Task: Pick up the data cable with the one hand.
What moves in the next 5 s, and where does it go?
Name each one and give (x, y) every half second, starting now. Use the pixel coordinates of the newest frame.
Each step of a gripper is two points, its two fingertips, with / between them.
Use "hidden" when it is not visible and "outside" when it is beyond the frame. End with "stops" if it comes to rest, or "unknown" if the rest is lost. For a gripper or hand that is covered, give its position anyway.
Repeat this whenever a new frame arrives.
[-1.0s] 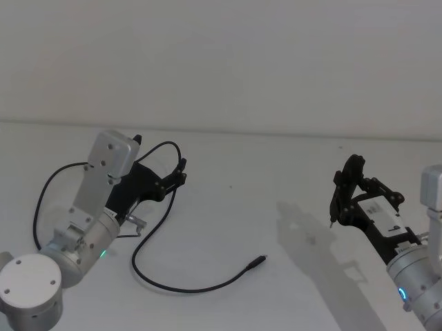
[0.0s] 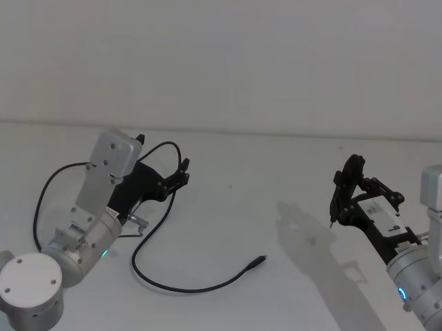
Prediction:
robot's left gripper: (143, 138)/(185, 162) (165, 144)/(204, 175) (180, 161)/(211, 203) (187, 192)/(206, 244) (188, 210)/(205, 263) (190, 226)/(207, 276) (192, 237)/(210, 285) (200, 243)/(217, 291) (202, 245)/(219, 292) (205, 252)/(217, 284) (207, 262)/(211, 273)

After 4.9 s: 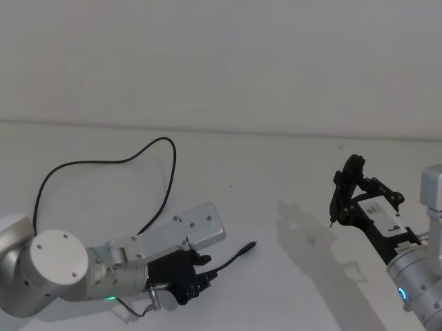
black data cable: (133, 210) (132, 208) (139, 199) (143, 193) (148, 186) (150, 183) stops
black voltage tester pen: (346, 187) (346, 187) (356, 176) (359, 153) (363, 131) (364, 112) (358, 103) (350, 100) (346, 98) (343, 97) (340, 97)
robot's left gripper: (207, 260)/(213, 275) (209, 263)/(210, 267) (227, 239)/(228, 242) (246, 202)/(248, 205) (253, 189)/(255, 193) (254, 186)/(256, 189) stops
robot's right gripper: (339, 172)/(352, 169) (339, 172)/(352, 169) (349, 160)/(362, 157) (354, 136)/(368, 133) (356, 112)/(371, 108) (357, 94)/(372, 90) (353, 83)/(367, 80) (344, 80)/(358, 77) (340, 80)/(354, 76) (335, 78)/(350, 74) (333, 77)/(348, 73)

